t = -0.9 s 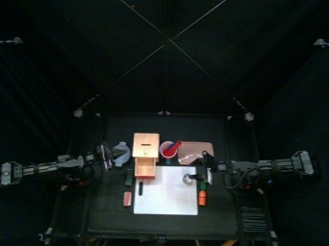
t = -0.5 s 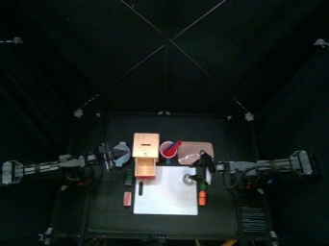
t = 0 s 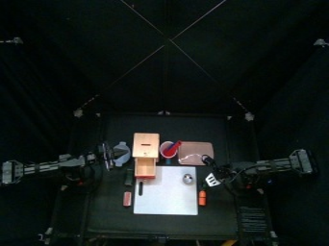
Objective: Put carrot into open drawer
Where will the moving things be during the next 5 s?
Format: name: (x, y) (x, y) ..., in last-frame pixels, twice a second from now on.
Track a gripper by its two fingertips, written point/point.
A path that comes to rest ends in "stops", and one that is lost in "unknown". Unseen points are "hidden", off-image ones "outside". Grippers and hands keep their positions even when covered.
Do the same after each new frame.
orange toy carrot: (203, 195) (203, 195) (202, 195) (197, 192) (178, 179) (160, 171) (150, 168) (148, 166) (147, 167) (146, 169) (146, 170)
right gripper: (205, 187)/(210, 183) (198, 197)/(210, 194) (197, 199)/(208, 198) (194, 196)/(201, 195) (175, 184)/(182, 182) (158, 176)/(164, 172) (149, 173)/(155, 168) (146, 171)/(152, 166) (146, 171)/(152, 166) (150, 173)/(157, 166) (162, 172)/(169, 165)

